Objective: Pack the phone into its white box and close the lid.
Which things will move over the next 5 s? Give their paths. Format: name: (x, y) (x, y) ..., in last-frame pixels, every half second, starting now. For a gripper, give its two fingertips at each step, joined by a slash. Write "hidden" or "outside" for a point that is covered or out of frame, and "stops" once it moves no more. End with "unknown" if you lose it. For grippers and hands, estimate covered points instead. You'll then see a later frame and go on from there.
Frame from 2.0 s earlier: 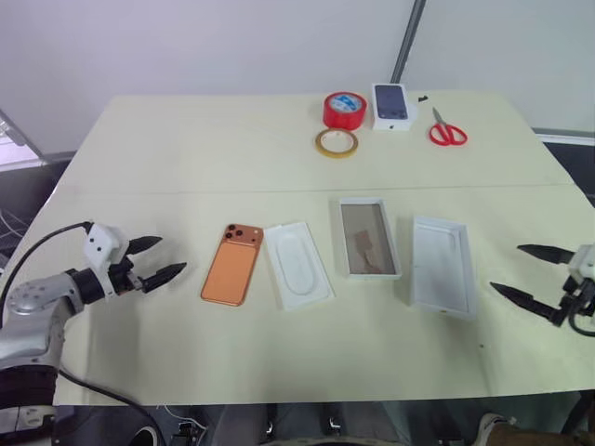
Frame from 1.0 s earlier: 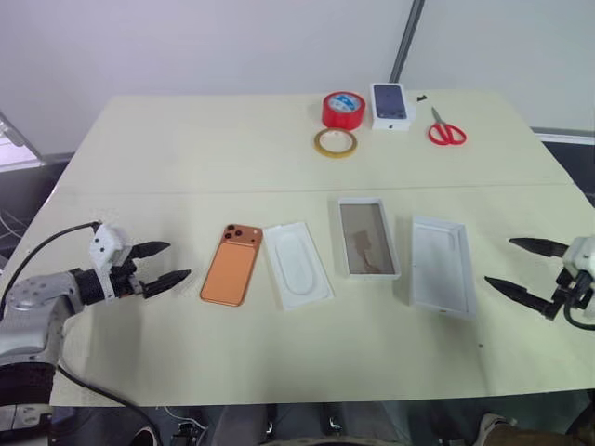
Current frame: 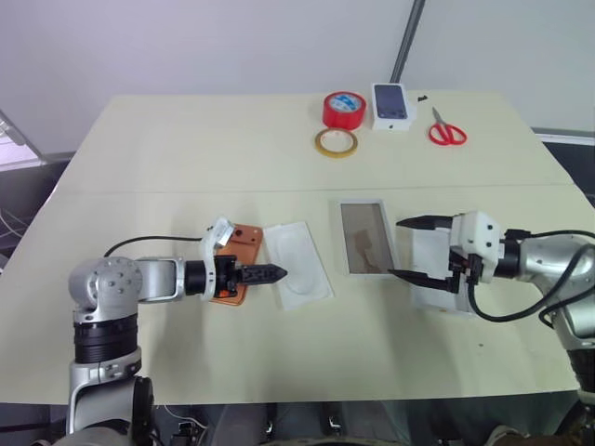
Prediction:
white insert tray: (298, 265) (302, 265) (301, 258) (296, 241) (306, 230) (319, 229) (324, 244) (323, 250) stops
white box base: (368, 239) (373, 240) (373, 240) (368, 241) (342, 248) (327, 252) stops
left gripper: (287, 272)/(284, 274) (292, 273)/(289, 275) (284, 265)/(282, 267) (279, 249)/(277, 251) (289, 239)/(286, 242) (301, 238)/(298, 241) (306, 251)/(303, 253) (311, 225)/(306, 229) (236, 241)/(254, 268) (241, 237)/(259, 264) (242, 229)/(261, 255)
right gripper: (395, 223)/(388, 270) (398, 224)/(388, 270) (386, 233)/(375, 280) (358, 265)/(355, 294) (331, 269)/(328, 294) (334, 263)/(328, 298) (390, 240)/(379, 282) (377, 215)/(363, 254) (306, 245)/(306, 248) (313, 245)/(313, 248) (320, 256)/(320, 258)

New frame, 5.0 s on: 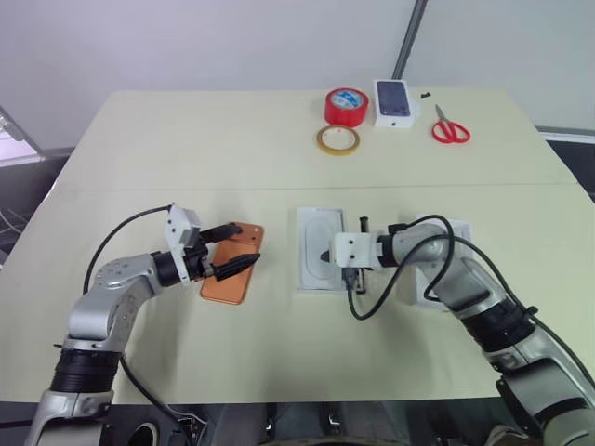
orange phone: (232, 265) (232, 265) (232, 265) (232, 265) (230, 265) (229, 262) (225, 263) (225, 264) (228, 258) (233, 244) (244, 242)
left gripper: (242, 229)/(261, 255) (244, 227)/(265, 254) (229, 233)/(246, 244) (222, 255)/(222, 259) (229, 261)/(224, 264) (249, 260)/(244, 263) (240, 256)/(236, 259) (233, 260)/(230, 262) (231, 257)/(228, 259) (235, 242)/(232, 245) (246, 240)/(243, 243)
right gripper: (320, 256)/(320, 258) (316, 261)/(316, 264) (297, 216)/(297, 218) (269, 250)/(269, 252) (253, 259)/(253, 261) (251, 260)/(251, 263) (249, 261)/(249, 264) (249, 261)/(249, 264) (258, 256)/(258, 261) (298, 242)/(296, 265) (314, 277)/(315, 316)

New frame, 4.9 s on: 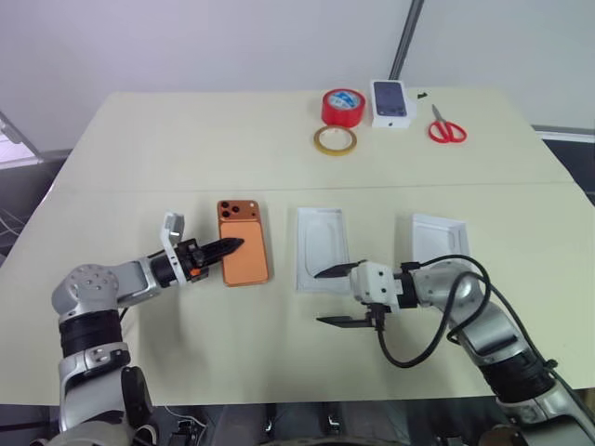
orange phone: (243, 242) (249, 239) (255, 230) (263, 209) (268, 220) (279, 232) (288, 236) (289, 237) (297, 240) (346, 254) (374, 262)
white insert tray: (323, 250) (323, 250) (314, 247) (293, 241) (289, 240) (289, 240) hidden hidden hidden hidden hidden
white box base: (324, 251) (324, 251) (315, 248) (293, 242) (289, 241) (289, 241) (289, 241) (289, 241) (297, 243) (346, 256) (374, 264)
white box lid with orange phone picture: (444, 265) (444, 265) (444, 265) (444, 265) (444, 265) (444, 265) (444, 265) (444, 265) (446, 265) (459, 270) (469, 273)
left gripper: (244, 241)/(242, 243) (250, 237)/(248, 240) (256, 228)/(254, 231) (265, 207)/(262, 210) (270, 218)/(266, 222) (281, 230)/(277, 232) (276, 226)/(272, 230) (261, 225)/(258, 229) (266, 229)/(265, 233) (321, 242)/(319, 245) (346, 251)/(345, 254)
right gripper: (313, 276)/(315, 319) (315, 280)/(315, 305) (308, 280)/(308, 294) (286, 276)/(285, 282) (304, 259)/(299, 288) (343, 232)/(332, 263) (344, 229)/(336, 252) (336, 232)/(333, 243) (331, 237)/(331, 240) (371, 252)/(371, 256) (397, 258)/(397, 262)

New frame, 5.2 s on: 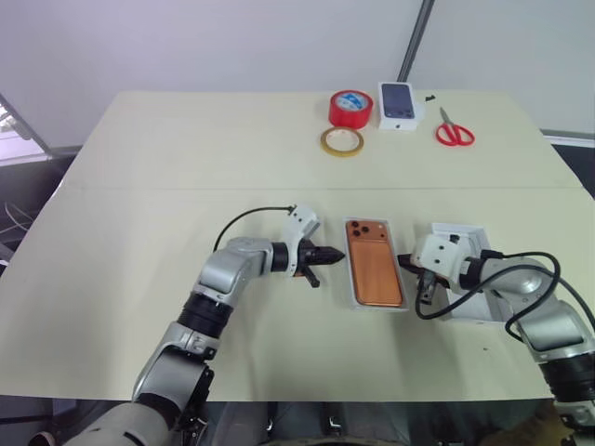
white box lid with orange phone picture: (470, 273) (476, 274) (481, 274) (481, 275) (472, 270) (472, 270) (472, 271) (470, 271) (461, 256) (426, 202) (364, 182)
left gripper: (345, 254)/(344, 256) (324, 244)/(324, 247) (299, 231)/(301, 239) (269, 228)/(282, 260) (267, 228)/(276, 271) (267, 239)/(272, 284) (271, 239)/(278, 285) (275, 238)/(283, 283) (276, 229)/(287, 273) (276, 225)/(288, 268) (278, 214)/(293, 255)
right gripper: (397, 257)/(397, 261) (408, 261)/(408, 264) (425, 259)/(420, 267) (443, 242)/(417, 268) (447, 279)/(423, 286) (434, 282)/(423, 282) (434, 275)/(428, 277) (435, 271)/(432, 273) (432, 258)/(429, 261) (403, 201)/(401, 204) (350, 176)/(348, 179)

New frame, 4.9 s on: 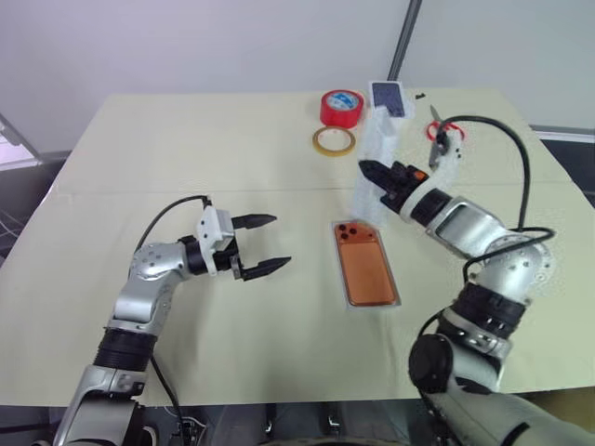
white box lid with orange phone picture: (375, 167) (322, 236) (311, 253) (326, 254) (355, 255) (368, 262) (374, 264) (374, 262) (370, 262) stops
left gripper: (277, 217)/(292, 257) (280, 204)/(296, 245) (285, 222)/(297, 252) (316, 257)/(316, 261) (341, 252)/(340, 254) (326, 246)/(326, 249) (338, 258)/(337, 261) (350, 256)/(349, 259) (360, 228)/(359, 231) (359, 208)/(358, 211) (351, 233)/(351, 236)
right gripper: (360, 161)/(358, 164) (313, 234)/(312, 237) (303, 248)/(303, 251) (320, 242)/(320, 244) (360, 232)/(361, 234) (388, 238)/(389, 240) (395, 240)/(396, 242) (393, 237)/(394, 240) (387, 223)/(388, 226) (384, 220)/(384, 223) (378, 265)/(378, 268)

